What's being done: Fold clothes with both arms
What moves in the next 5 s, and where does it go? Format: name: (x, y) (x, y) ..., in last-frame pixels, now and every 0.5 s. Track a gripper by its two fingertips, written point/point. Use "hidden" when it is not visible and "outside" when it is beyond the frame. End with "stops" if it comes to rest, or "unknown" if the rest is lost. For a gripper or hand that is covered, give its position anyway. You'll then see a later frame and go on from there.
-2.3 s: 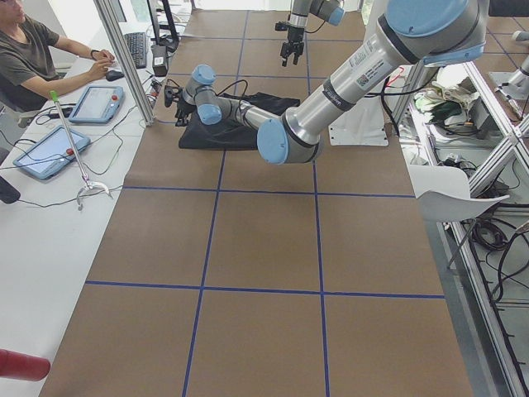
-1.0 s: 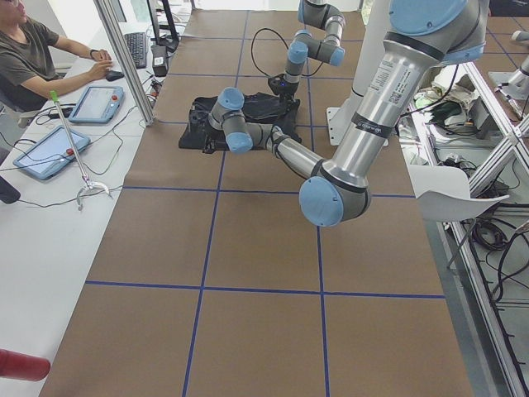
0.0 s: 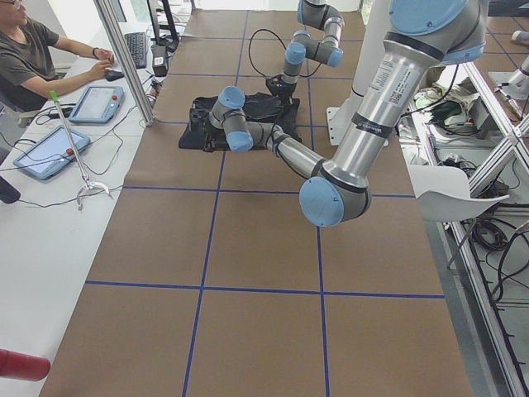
robot's left gripper: (205, 150)/(204, 136) (205, 149)/(204, 135) (206, 147)/(205, 133) (206, 147)/(205, 132) (206, 147)/(205, 132) (206, 146)/(205, 132) (206, 146)/(205, 132) (206, 146)/(205, 132) (206, 145)/(206, 131) (217, 135)/(215, 121) (260, 122)/(254, 108)
robot's right gripper: (282, 108)/(282, 108) (283, 96)/(283, 96) (289, 87)/(289, 87) (293, 94)/(292, 84) (283, 96)/(291, 88) (278, 99)/(289, 95) (278, 101)/(289, 97) (280, 102)/(286, 100) (283, 99)/(283, 99) (286, 93)/(287, 93) (291, 92)/(291, 92)

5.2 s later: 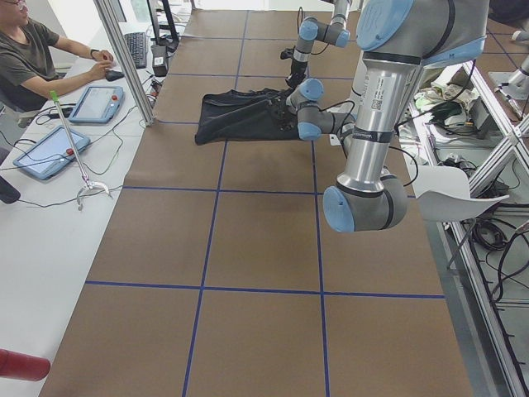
black shirt: (250, 116) (252, 116) (253, 116) (253, 116) (253, 116) (250, 114) (247, 113) (243, 112) (234, 113) (226, 114) (222, 114)
robot's left gripper: (278, 127)/(272, 115) (298, 135)/(291, 123) (308, 139)/(301, 128) (309, 138)/(304, 129) (307, 132)/(307, 131) (307, 118)/(307, 118) (292, 101)/(292, 100) (265, 93)/(265, 92) (229, 92)/(229, 91) (193, 123)/(190, 118) (189, 129)/(181, 112)
robot's right gripper: (291, 92)/(292, 92) (292, 92)/(293, 92) (292, 93)/(293, 93) (292, 93)/(293, 93) (292, 93)/(293, 93) (292, 89)/(293, 89) (290, 81)/(290, 80) (276, 76)/(276, 76) (242, 79)/(243, 79) (205, 87)/(205, 86) (194, 91)/(201, 86)

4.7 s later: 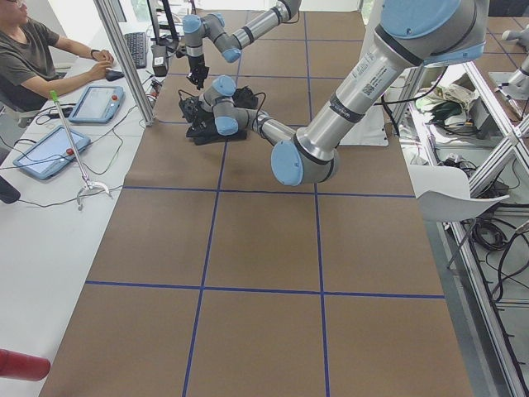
robot's left gripper: (189, 127)/(185, 118) (189, 127)/(180, 108) (195, 134)/(189, 114) (205, 155)/(199, 135) (212, 164)/(206, 143) stops
robot's right gripper: (199, 89)/(202, 88) (192, 90)/(202, 84) (223, 97)/(234, 89) (250, 105)/(256, 94) (249, 108)/(247, 95) (246, 111)/(243, 99) (245, 114)/(243, 102) (245, 116)/(242, 105) (244, 116)/(242, 107) (244, 115)/(242, 107) (241, 110)/(241, 110)

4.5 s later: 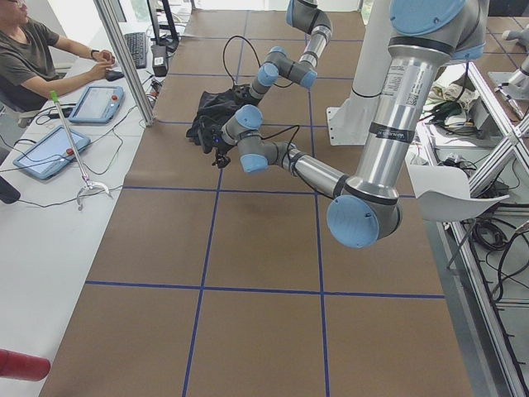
robot's left gripper: (213, 163)/(207, 142) (213, 162)/(207, 141) (213, 161)/(207, 140) (214, 156)/(208, 136) (215, 152)/(209, 131) (215, 152)/(209, 131) (215, 152)/(209, 131) (217, 150)/(213, 129) (222, 162)/(227, 142) (211, 196)/(225, 178) (210, 235)/(228, 215)
robot's right gripper: (244, 115)/(242, 107) (241, 109)/(241, 109) (228, 93)/(227, 93) (211, 81)/(211, 81) (204, 82)/(203, 82) (200, 83)/(197, 77) (210, 80)/(203, 67) (226, 74)/(221, 62) (236, 55)/(236, 44) (244, 30)/(246, 21) (258, 17)/(259, 8)

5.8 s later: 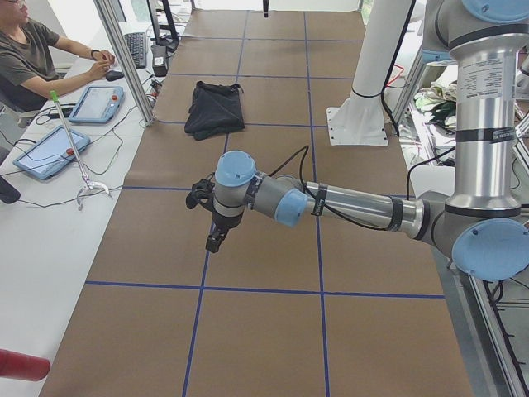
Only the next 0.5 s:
robot's left gripper: (215, 248)/(231, 225) (213, 234)/(229, 211)

